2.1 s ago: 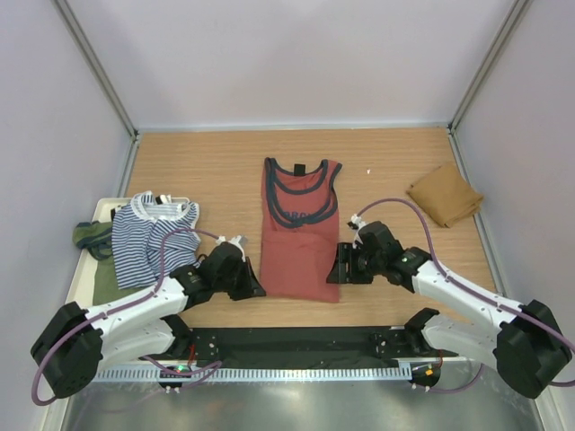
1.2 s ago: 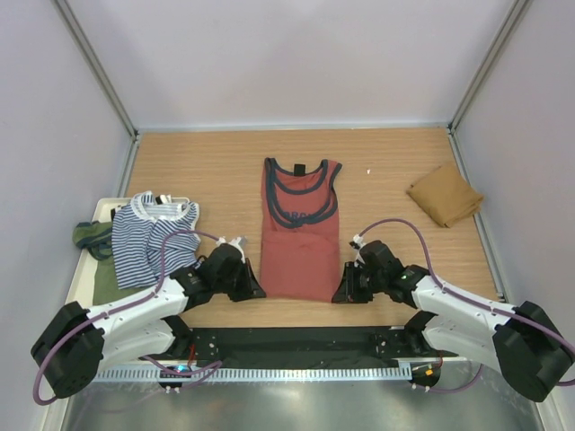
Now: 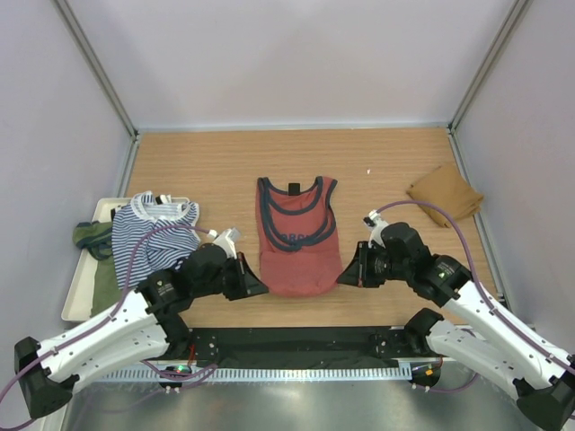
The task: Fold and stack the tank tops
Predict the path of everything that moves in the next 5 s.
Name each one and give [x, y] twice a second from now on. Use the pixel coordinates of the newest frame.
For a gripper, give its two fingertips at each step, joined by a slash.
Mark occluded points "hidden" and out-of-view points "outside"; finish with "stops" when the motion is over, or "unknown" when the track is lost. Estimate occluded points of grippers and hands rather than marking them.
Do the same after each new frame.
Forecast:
red tank top with dark trim: [298, 238] [300, 253] [300, 255] [300, 255] [300, 255] [298, 249] [298, 243] [298, 240] [298, 238] stops
robot's left gripper: [267, 289]/[267, 289] [243, 302]/[266, 296] [250, 276]/[269, 273] [260, 262]/[273, 260] [268, 259]/[269, 259] [265, 246]/[266, 245] [262, 238]/[263, 238] [261, 226]/[261, 225] [262, 220]/[262, 220] stops
robot's right gripper: [339, 280]/[339, 280] [335, 285]/[353, 286] [331, 267]/[346, 267] [330, 257]/[340, 257] [332, 256]/[332, 256] [333, 243]/[333, 243] [334, 231]/[334, 231] [335, 220]/[335, 220] [338, 217]/[338, 217] [336, 209]/[336, 209] [330, 206]/[340, 208]

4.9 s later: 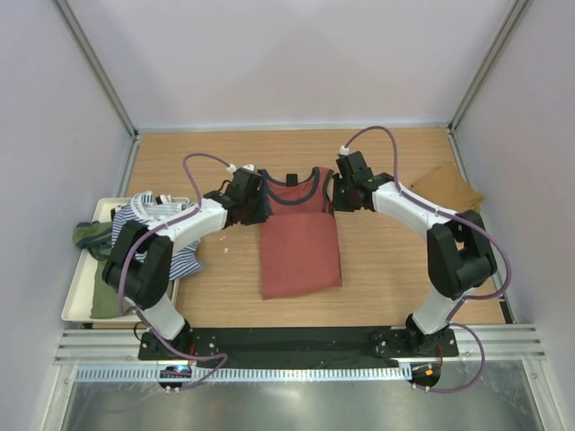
robot's left gripper: [263, 218]/[264, 218] [252, 211]/[273, 207] [297, 212]/[311, 210] [312, 232]/[323, 231] [306, 230]/[316, 229] [307, 227]/[317, 226] [302, 217]/[319, 217] [282, 248]/[297, 246] [273, 274]/[282, 272] [263, 274]/[279, 271] [254, 281]/[273, 279]
robot's right gripper: [332, 208]/[336, 208] [328, 215]/[351, 217] [318, 247]/[337, 251] [320, 263]/[333, 266] [328, 284]/[335, 286] [333, 289]/[339, 292] [336, 270]/[351, 276] [332, 244]/[349, 249] [335, 229]/[336, 229] [329, 226]/[345, 230] [328, 257]/[347, 258]

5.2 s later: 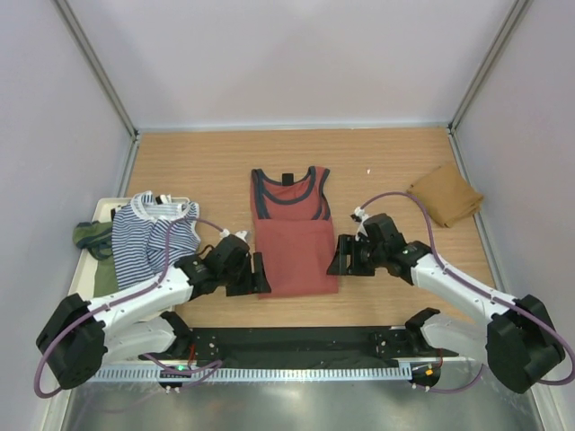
red tank top with dark trim: [294, 233] [293, 233] [293, 234] [292, 234] [291, 235] [292, 236] [291, 237] [291, 238] [291, 242] [291, 246] [283, 243]
robot's left gripper: [251, 291]/[270, 289] [260, 298]/[271, 295] [261, 297]/[268, 295] [263, 297]/[264, 297] [259, 300]/[264, 298] [259, 293]/[267, 292] [262, 298]/[262, 298] [254, 301]/[264, 299] [259, 300]/[264, 298] [262, 306]/[263, 306] [259, 282]/[259, 282]
robot's right gripper: [328, 272]/[344, 272] [334, 292]/[340, 293] [327, 289]/[341, 290] [334, 292]/[334, 292] [327, 292]/[342, 293] [325, 286]/[330, 286] [331, 290]/[333, 290] [327, 289]/[338, 291] [323, 293]/[330, 292] [329, 299]/[329, 299] [324, 267]/[324, 267]

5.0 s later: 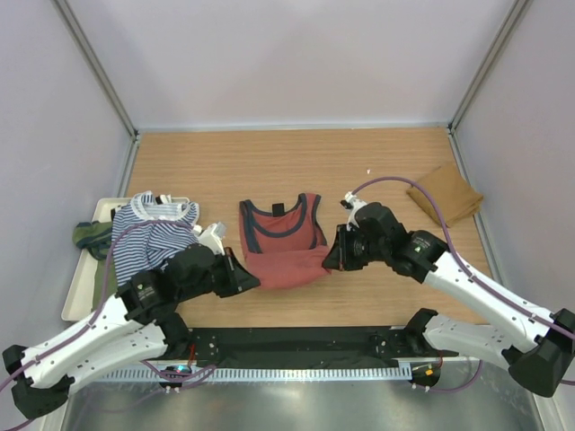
red tank top with dark trim: [283, 243] [282, 238] [283, 234] [284, 230] [281, 231] [281, 237] [283, 236] [283, 233] [281, 199] [285, 194] [289, 211]
robot's left gripper: [259, 281]/[259, 281] [262, 277]/[262, 277] [251, 241]/[251, 241] [255, 236]/[255, 236] [257, 254]/[258, 253] [261, 264]/[262, 264] [253, 246]/[254, 246] [254, 235]/[254, 235] [255, 190]/[255, 190] [258, 98]/[258, 98] [267, 185]/[267, 184]
robot's right gripper: [324, 265]/[324, 265] [327, 248]/[327, 248] [325, 221]/[325, 221] [321, 210]/[321, 210] [326, 221]/[326, 221] [327, 227]/[327, 227] [317, 213]/[318, 213] [312, 203]/[313, 203] [311, 161]/[312, 161] [326, 96]/[326, 96] [328, 162]/[328, 162]

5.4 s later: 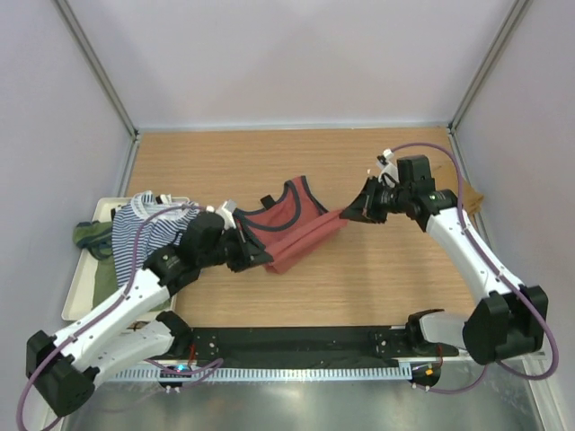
red tank top with dark trim: [292, 224] [296, 241] [299, 248] [295, 243] [289, 238] [285, 237] [280, 237] [279, 237] [279, 237] [293, 244] [308, 249]
robot's left gripper: [272, 258]/[272, 258] [300, 297]/[301, 297] [319, 311]/[320, 311] [299, 289]/[299, 289] [271, 262]/[271, 261] [250, 243]/[250, 243] [235, 232]/[235, 232] [219, 230]/[240, 210] [223, 246]/[246, 231] [226, 252]/[250, 239] [247, 233]/[265, 227]
robot's right gripper: [342, 215]/[343, 215] [352, 233]/[352, 233] [363, 244]/[364, 244] [356, 232]/[356, 232] [341, 218]/[341, 218] [320, 204]/[320, 204] [305, 189]/[309, 192] [307, 178]/[328, 185] [296, 208]/[317, 207] [315, 239]/[318, 239] [333, 238]/[349, 237]

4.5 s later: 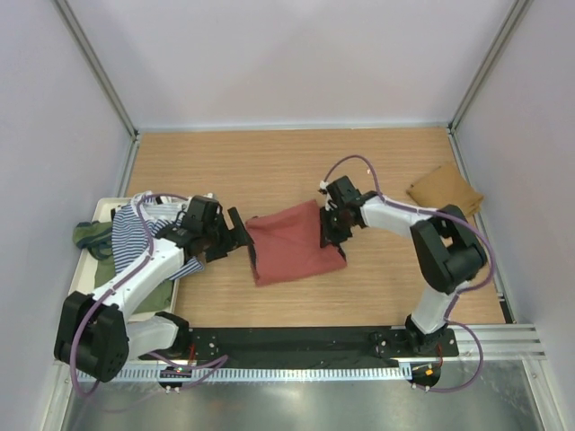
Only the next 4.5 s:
red tank top with dark trim: [295, 244] [309, 250] [309, 250] [309, 250] [309, 248] [312, 246] [315, 246] [315, 245] [314, 243] [313, 237]
robot's left gripper: [228, 254]/[252, 242] [250, 227]/[268, 222] [263, 212]/[279, 209] [270, 217]/[279, 215] [276, 212]/[276, 212] [280, 207]/[280, 207] [274, 206]/[291, 202] [269, 214]/[292, 210] [274, 242]/[285, 240] [273, 239]/[280, 237]
robot's right gripper: [321, 246]/[325, 245] [333, 232]/[349, 231] [330, 215]/[345, 213] [332, 214]/[332, 214] [337, 216]/[337, 216] [350, 216]/[350, 216] [350, 216]/[368, 219] [347, 221]/[372, 228] [350, 240]/[363, 245] [343, 215]/[353, 220]

